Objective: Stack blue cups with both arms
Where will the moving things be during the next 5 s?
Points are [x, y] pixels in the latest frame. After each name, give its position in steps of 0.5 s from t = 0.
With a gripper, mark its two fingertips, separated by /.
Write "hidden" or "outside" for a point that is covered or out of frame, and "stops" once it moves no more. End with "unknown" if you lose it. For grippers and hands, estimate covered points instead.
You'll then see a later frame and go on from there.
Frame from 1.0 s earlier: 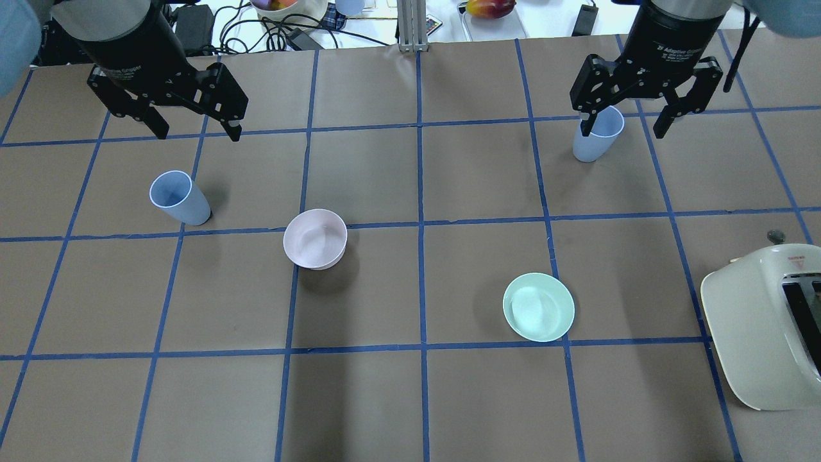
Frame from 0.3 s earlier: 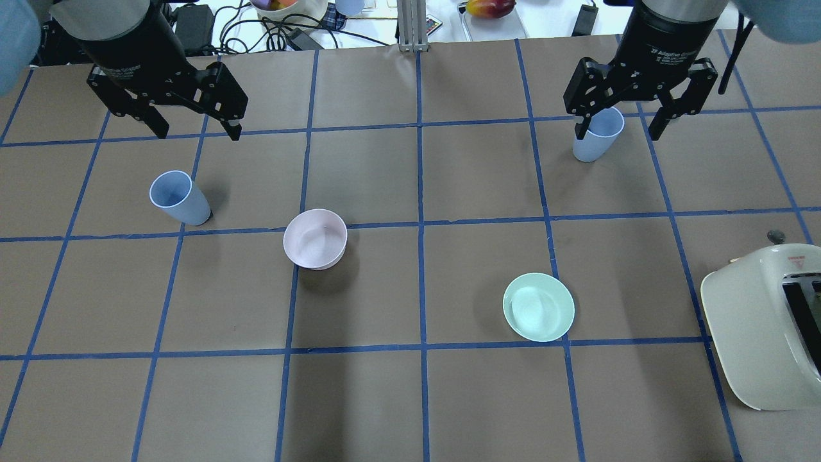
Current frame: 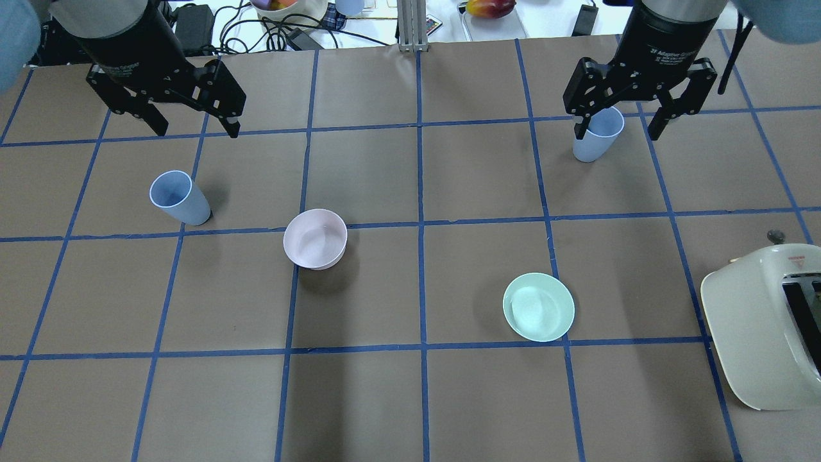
blue cup: [181, 198] [181, 198] [181, 198] [181, 198] [186, 188] [209, 150] [300, 113] [353, 118] [407, 123] [423, 122] [425, 119]
blue cup: [597, 132] [597, 132] [597, 132] [597, 132] [597, 132] [597, 133] [602, 136] [603, 114] [604, 91] [554, 80] [485, 74]
robot's left gripper: [169, 131]/[234, 132] [185, 120]/[240, 120] [174, 157]/[221, 152] [180, 190]/[221, 185] [198, 189]/[204, 188] [221, 143]/[224, 143] [318, 107]/[320, 107] [410, 116]/[413, 116] [426, 122]/[432, 121] [389, 109]/[431, 100] [316, 143]/[374, 139]
robot's right gripper: [580, 136]/[647, 137] [579, 123]/[646, 124] [595, 96]/[654, 96] [617, 100]/[667, 99] [605, 120]/[651, 120] [600, 133]/[642, 133] [616, 138]/[623, 138] [630, 117]/[632, 117] [630, 94]/[632, 94] [588, 76]/[591, 76] [504, 79]/[507, 80]

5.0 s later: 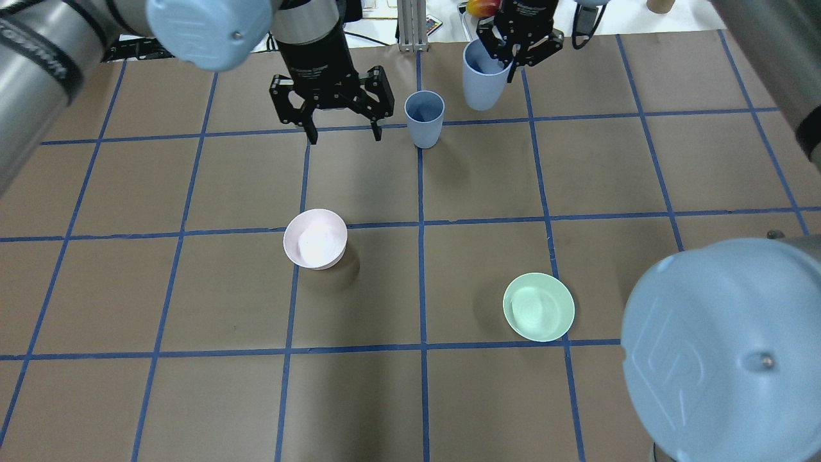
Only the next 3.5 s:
blue cup: [485, 74] [442, 82] [430, 84] [427, 90] [424, 101] stops
robot's left gripper: [316, 143]/[374, 139] [257, 188]/[319, 187] [234, 169]/[296, 167] [228, 166]/[290, 163] stops
robot's right gripper: [504, 79]/[507, 80] [461, 87]/[464, 87] [450, 89]/[452, 89] [447, 94]/[449, 95] [437, 94]/[456, 99] [444, 73]/[492, 83] [523, 74]/[578, 76] [560, 113]/[621, 116]

